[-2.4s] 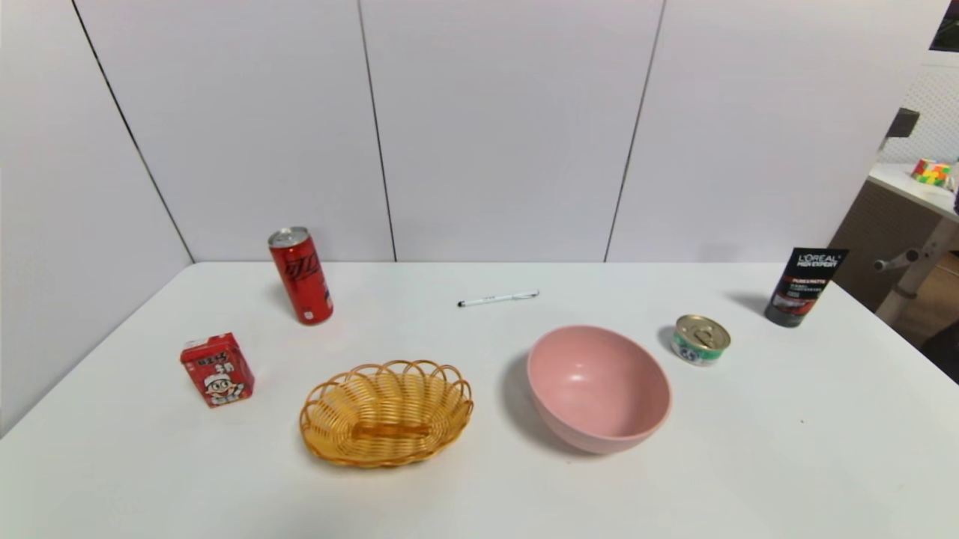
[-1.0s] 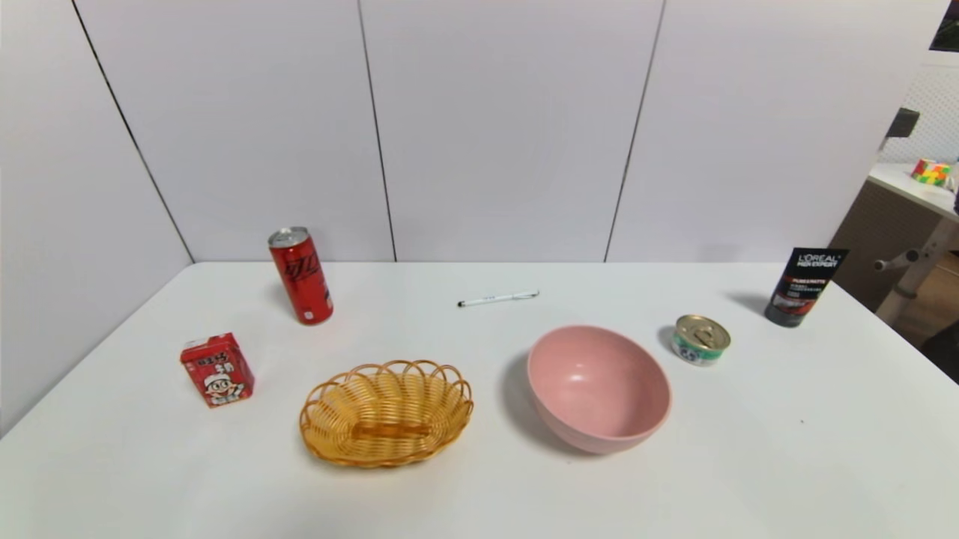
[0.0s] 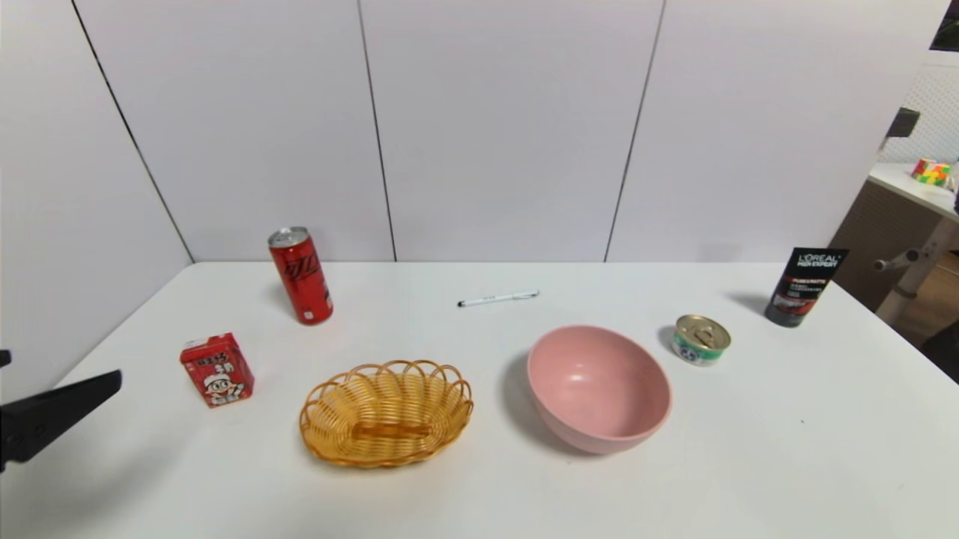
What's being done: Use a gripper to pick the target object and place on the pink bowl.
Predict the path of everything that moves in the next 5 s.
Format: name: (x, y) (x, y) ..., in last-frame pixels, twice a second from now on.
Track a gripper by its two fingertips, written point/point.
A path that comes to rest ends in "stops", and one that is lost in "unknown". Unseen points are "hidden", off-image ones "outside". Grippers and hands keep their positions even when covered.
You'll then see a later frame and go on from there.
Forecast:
red soda can: (301, 275) (301, 275) (301, 275) (301, 275) (301, 275) (301, 275) (301, 275) (301, 275) (299, 271) (316, 255) (382, 236)
robot's left gripper: (13, 350)/(122, 368) (190, 270)/(267, 281) (250, 255)/(315, 261) (250, 260)/(314, 263) (258, 267)/(319, 269) (265, 265)/(325, 266) (276, 263)/(333, 263) (290, 263)/(326, 263) (291, 259)/(322, 259) (288, 240)/(320, 240) (363, 214)/(395, 218)

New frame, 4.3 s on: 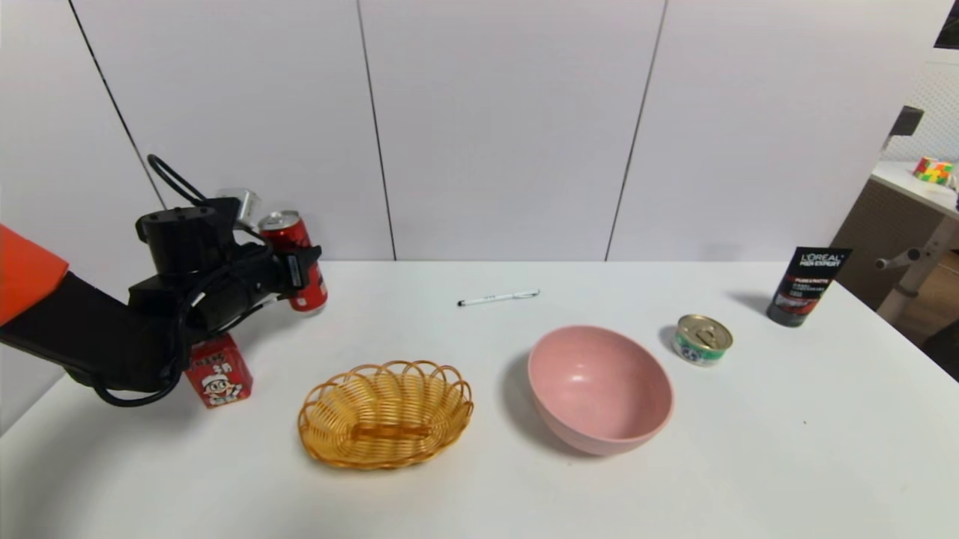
red soda can: (294, 262) (360, 242) (439, 234) (544, 266) (608, 304) (606, 321) (604, 335) (601, 338) (598, 344) (596, 357) (596, 358)
robot's left gripper: (286, 248)/(318, 248) (331, 221)/(362, 223) (439, 210)/(473, 218) (545, 238)/(587, 257) (613, 280)/(658, 307) (615, 303)/(657, 329) (601, 310)/(640, 335) (596, 312)/(635, 336) (593, 311)/(637, 338) (583, 303)/(643, 339) (545, 297)/(619, 346)

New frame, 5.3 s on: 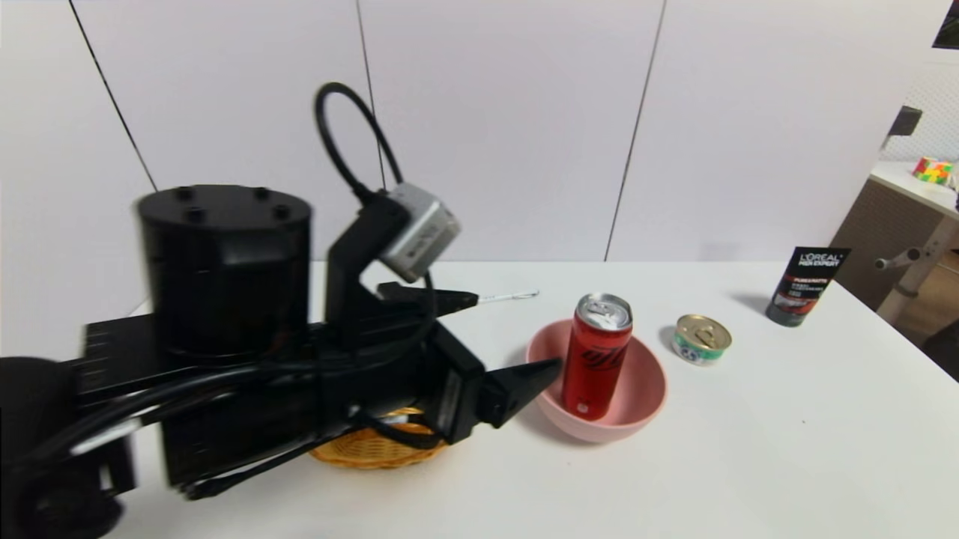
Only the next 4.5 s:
robot's left gripper: (475, 299)/(553, 360) (213, 317)/(282, 359) (18, 394)/(103, 419) outside/(90, 524) outside outside outside stops

